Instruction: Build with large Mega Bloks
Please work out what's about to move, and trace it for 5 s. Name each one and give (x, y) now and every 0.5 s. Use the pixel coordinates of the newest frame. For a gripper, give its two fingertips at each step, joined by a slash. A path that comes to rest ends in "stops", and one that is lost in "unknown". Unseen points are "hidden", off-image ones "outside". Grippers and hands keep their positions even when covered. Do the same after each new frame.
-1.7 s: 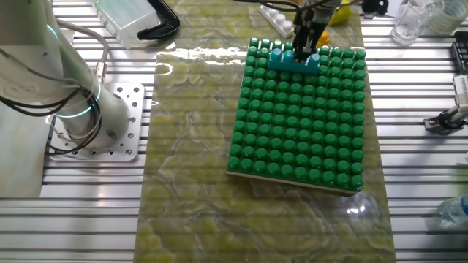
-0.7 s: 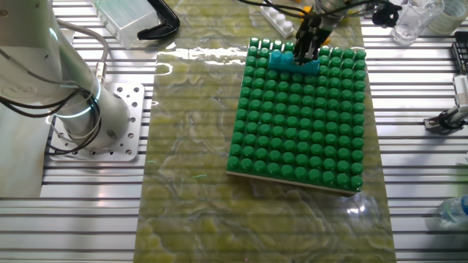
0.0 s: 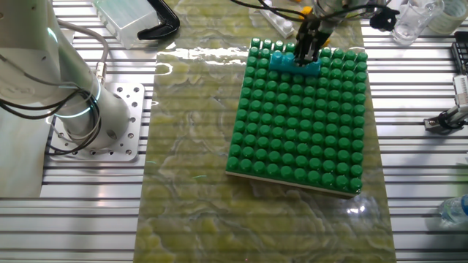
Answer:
gripper: (297, 57)/(296, 63) (296, 56)/(295, 63) (294, 54)/(294, 61) (294, 48)/(293, 61) (291, 49)/(290, 55) (281, 53)/(281, 53) (278, 55)/(278, 55) (280, 55)/(280, 55) (285, 50)/(285, 50) (293, 55)/(293, 55) (299, 57)/(299, 57)

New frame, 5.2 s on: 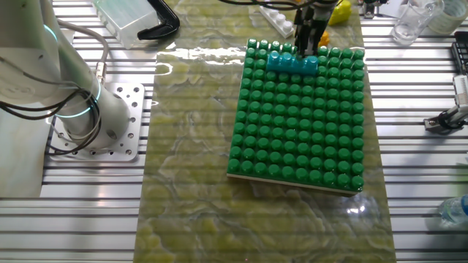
gripper: (299, 58)/(299, 58) (301, 59)/(301, 59) (300, 53)/(300, 53) (298, 41)/(298, 41) (296, 29)/(296, 29) (290, 25)/(290, 25) (283, 19)/(283, 19) (282, 20)/(282, 20) stops

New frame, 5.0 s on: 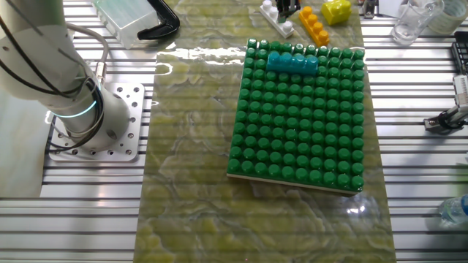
white four-stud block: (276, 19) (276, 19) (276, 19) (277, 19) (277, 19) (278, 18) (279, 15) (279, 7) stops
gripper: (280, 23)/(280, 23) (278, 24)/(278, 24) (277, 21)/(276, 26) (276, 28)/(276, 28) (279, 31)/(279, 31) (283, 26)/(283, 26) (281, 16)/(281, 16) (281, 9)/(281, 9) (279, 1)/(279, 1) outside/(278, 1) outside/(276, 8)

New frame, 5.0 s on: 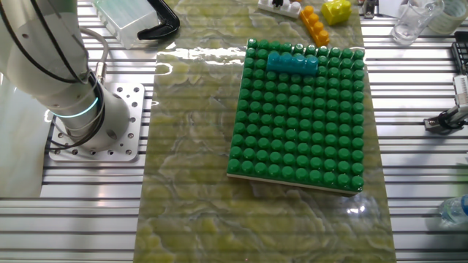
white four-stud block: (279, 7) (279, 7) (279, 8) (279, 8) (282, 9) (280, 3) (278, 7) (279, 17) (280, 26) (284, 33) (289, 40)
gripper: outside/(276, 8) (278, 2)/(276, 12) (278, 3)/(276, 12) (278, 4)/(276, 11) (280, 5)/(278, 12) (279, 0)/(278, 7) (276, 4)/(274, 11) (277, 17)/(276, 25) (278, 20)/(277, 29) (277, 21)/(276, 29) (284, 31)/(283, 40)

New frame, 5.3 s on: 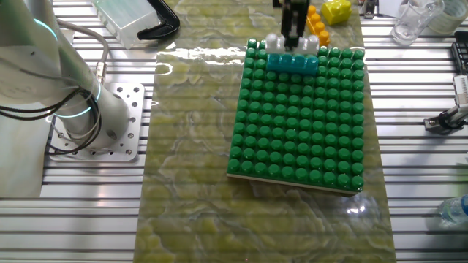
white four-stud block: (292, 45) (297, 52) (297, 53) stops
gripper: (291, 42)/(290, 51) (294, 47)/(294, 56) (294, 47)/(294, 56) (296, 51)/(295, 60) stops

